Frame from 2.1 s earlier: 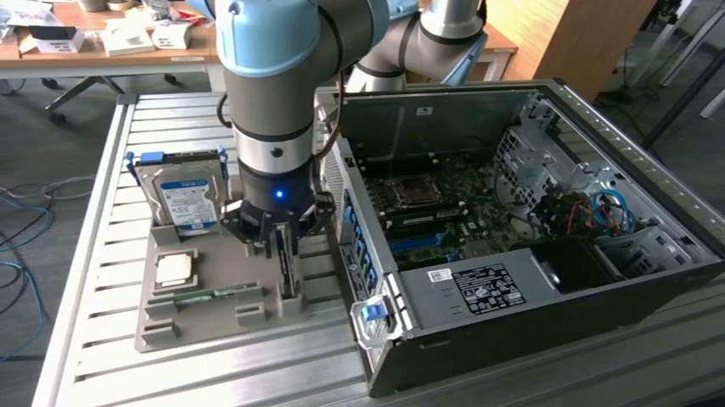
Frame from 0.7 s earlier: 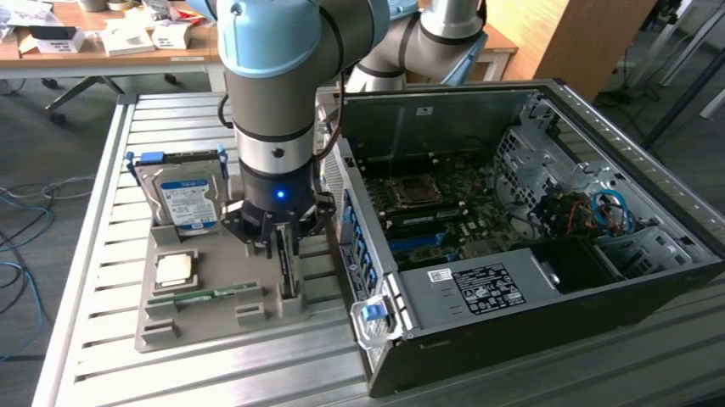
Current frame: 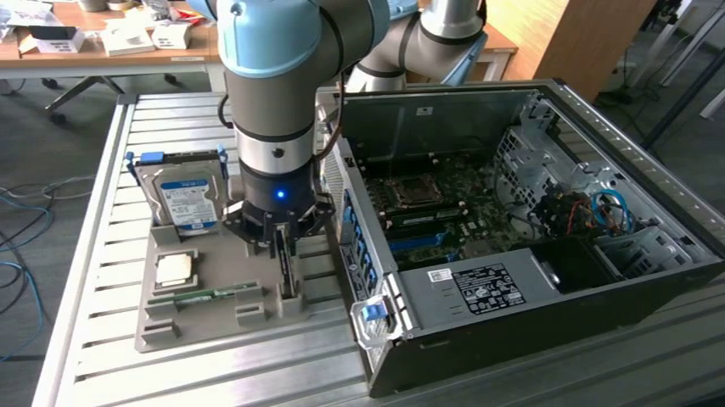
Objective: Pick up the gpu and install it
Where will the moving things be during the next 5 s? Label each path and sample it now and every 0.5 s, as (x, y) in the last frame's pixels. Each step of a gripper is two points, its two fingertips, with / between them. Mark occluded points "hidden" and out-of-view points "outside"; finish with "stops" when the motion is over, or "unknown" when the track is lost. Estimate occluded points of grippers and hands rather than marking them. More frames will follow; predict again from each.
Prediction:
graphics card: (283, 252) (283, 252) (283, 252) (283, 252) (283, 252) (283, 252) (283, 252) (283, 251) (283, 248) (283, 241) (282, 233)
gripper: (294, 251)/(276, 253) (294, 251)/(277, 254) (294, 252)/(277, 254) (294, 252)/(277, 254) (292, 252)/(280, 254) (292, 252)/(280, 254) (291, 252)/(280, 254) (291, 252)/(280, 254) (291, 249)/(279, 251) (291, 242)/(279, 244) (290, 233)/(278, 235)

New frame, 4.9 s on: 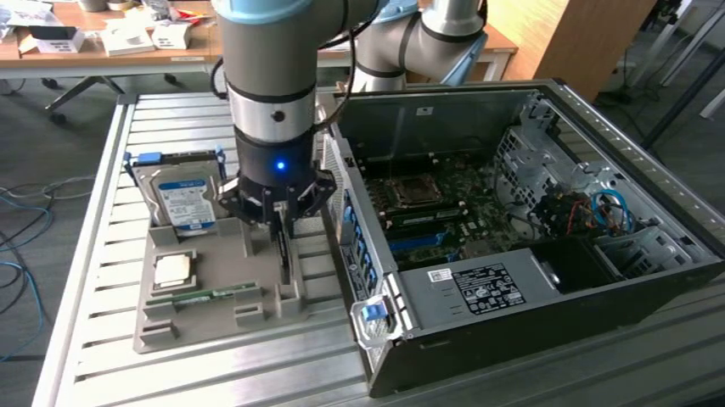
graphics card: (282, 235) (282, 224) (281, 214) (280, 200) (279, 187) (279, 173) (278, 160) (278, 151) (278, 146) (278, 145) (292, 143)
gripper: (290, 235)/(278, 237) (290, 224)/(277, 226) (289, 213)/(275, 215) (288, 200)/(274, 202) (287, 187)/(272, 189) (286, 173)/(271, 174) (285, 158)/(269, 160) (284, 149)/(268, 151) (284, 144)/(267, 145) (284, 143)/(268, 145) (293, 142)/(278, 144)

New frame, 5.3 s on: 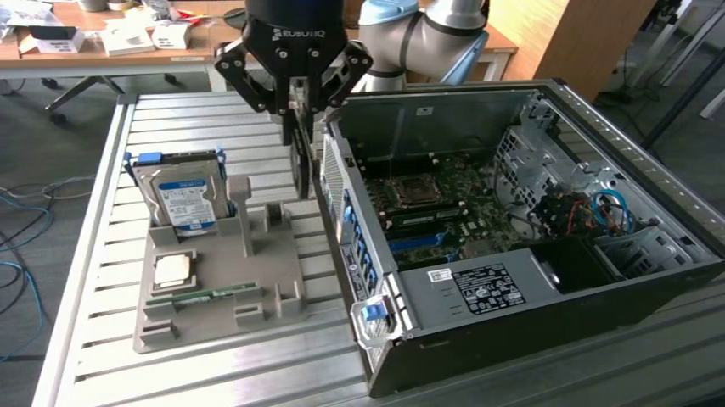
graphics card: (300, 142) (321, 140) (341, 137) (360, 134) (380, 131) (399, 128) (415, 126) (431, 124) (447, 121) (463, 119) (473, 117)
gripper: (304, 141)/(288, 142) (323, 139)/(308, 140) (344, 136)/(329, 138) (364, 134)/(350, 135) (384, 132)/(370, 133) (403, 129)/(389, 130) (421, 126)/(408, 128) (439, 124)/(426, 125) (456, 122)/(444, 123) (473, 119)/(461, 120) (487, 117)/(475, 118)

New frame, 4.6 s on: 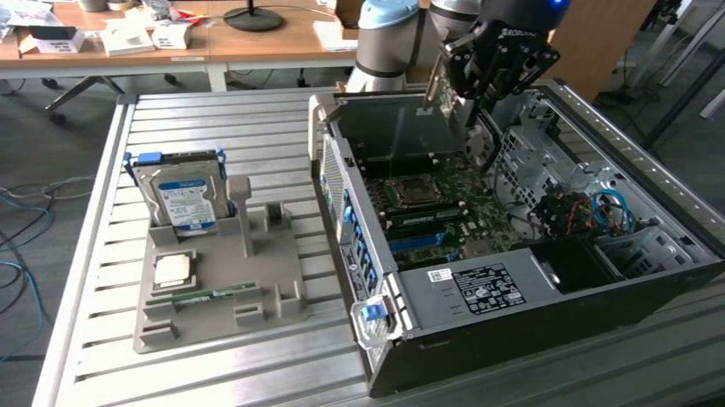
graphics card: (467, 119) (475, 117) (482, 116) (489, 114) (489, 114) (489, 114) (489, 114) (488, 114) stops
gripper: (476, 119)/(464, 120) (487, 117)/(476, 118) (493, 117)/(481, 118) (501, 115)/(489, 117) stops

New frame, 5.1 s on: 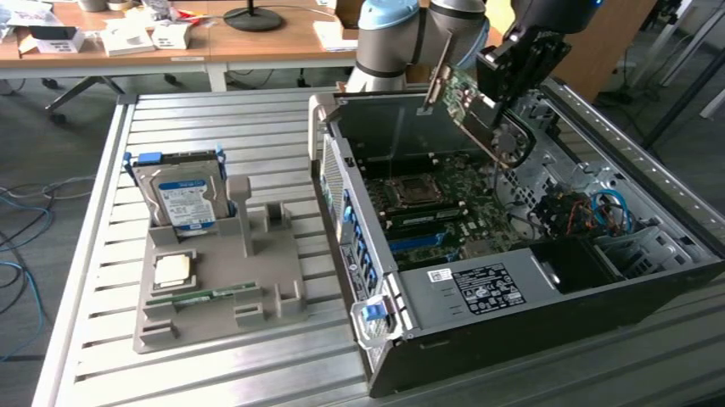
graphics card: (481, 114) (479, 114) (477, 115) (476, 116) (474, 116) (473, 117) (472, 118) (472, 119) (470, 121) stops

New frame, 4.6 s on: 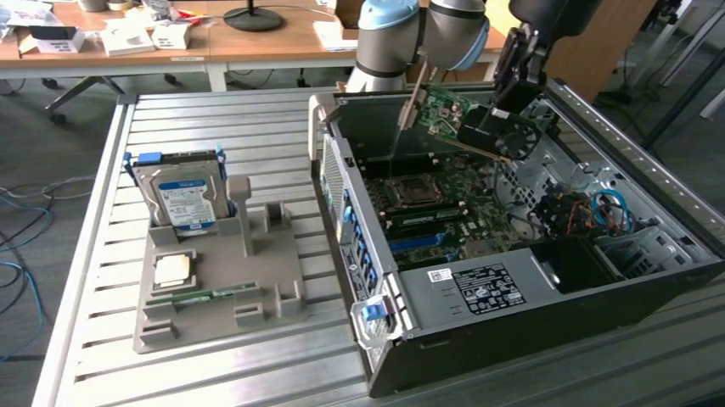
graphics card: (469, 123) (469, 125) (469, 127) (469, 129) (469, 130) (469, 133) (469, 135) stops

